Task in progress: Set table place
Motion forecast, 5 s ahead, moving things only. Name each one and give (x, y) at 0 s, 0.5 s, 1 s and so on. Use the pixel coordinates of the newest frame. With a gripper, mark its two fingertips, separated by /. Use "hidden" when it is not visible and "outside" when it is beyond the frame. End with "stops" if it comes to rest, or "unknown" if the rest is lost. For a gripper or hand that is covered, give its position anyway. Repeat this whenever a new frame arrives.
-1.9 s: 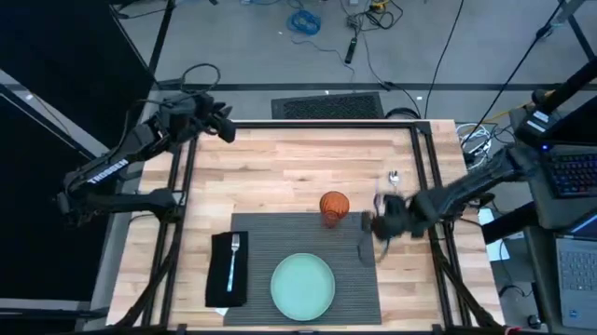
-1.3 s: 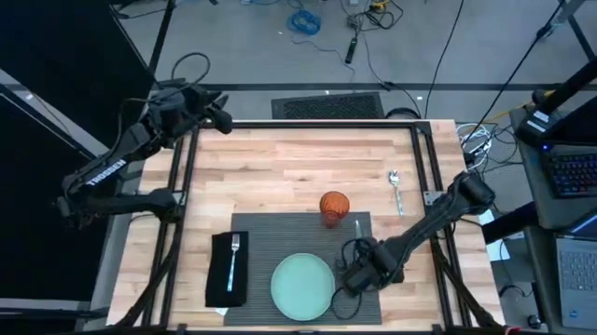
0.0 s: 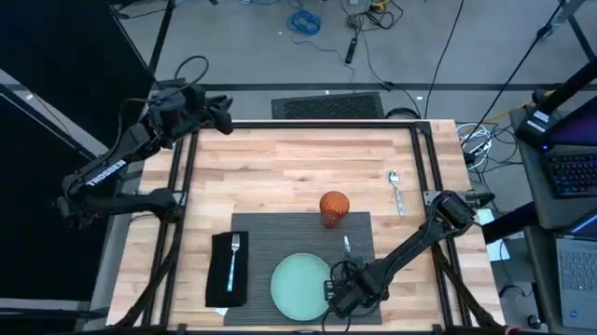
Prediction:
spoon with blue handle: (396, 193) (396, 193) (396, 193) (396, 193) (396, 193) (396, 193) (396, 196) (392, 212) (389, 228) (384, 243) (377, 256)
right gripper: (354, 278)/(344, 278) (354, 272)/(342, 272) (377, 246)/(366, 246) (401, 201)/(390, 201) (403, 188)/(392, 188) (402, 191)/(392, 191) (401, 197)/(392, 197) (396, 212)/(390, 212) (392, 228)/(387, 228) (386, 242)/(382, 242) (379, 255)/(375, 255)

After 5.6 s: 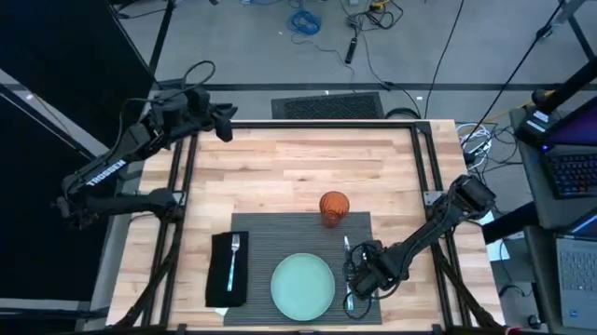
orange translucent cup: (333, 208) (333, 208) (333, 208) (333, 208) (333, 208) (333, 208) (333, 208) (328, 207) (317, 203) (316, 218) (319, 218)
right gripper: (370, 271)/(367, 271) (371, 271)/(365, 271) (373, 272)/(363, 272) (375, 258)/(364, 258) (374, 224)/(362, 226) (365, 197)/(354, 202) (351, 199)/(340, 204) (340, 204)/(332, 206) (330, 199)/(325, 199) (328, 212)/(324, 212) (331, 214)/(326, 214)

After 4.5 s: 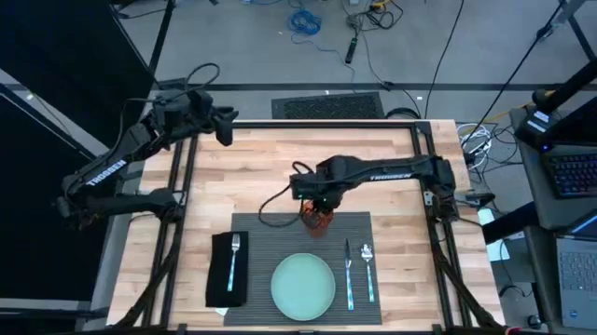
left gripper: (233, 107)/(239, 113) (233, 108)/(239, 114) (233, 111)/(239, 115) (233, 111)/(239, 115) (231, 110)/(236, 114) (221, 109)/(225, 114) (206, 117)/(211, 121) (214, 129)/(218, 133) (223, 142)/(223, 148) (224, 151)/(225, 157) (226, 155)/(229, 159)
right gripper: (328, 212)/(324, 212) (331, 214)/(326, 214) (335, 214)/(330, 214) (338, 211)/(329, 213) (347, 196)/(336, 205) (367, 178)/(362, 193) (381, 179)/(381, 194) (374, 182)/(379, 195) (364, 183)/(369, 196) stops

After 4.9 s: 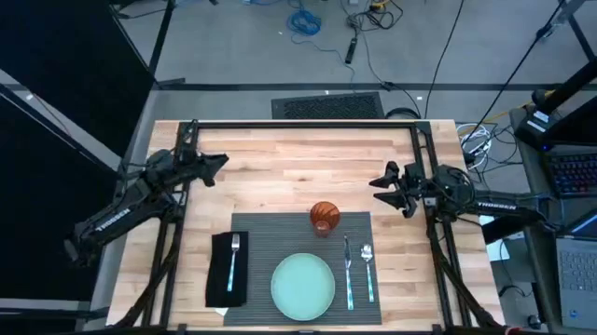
left gripper: (226, 154)/(229, 158) (225, 158)/(229, 161) (226, 162)/(230, 166) (233, 171)/(236, 176) (236, 177)/(238, 182) (237, 181)/(239, 186) (239, 183)/(240, 188) (238, 181)/(239, 186) (234, 174)/(236, 178) (231, 178)/(232, 184) (235, 188)/(236, 194)

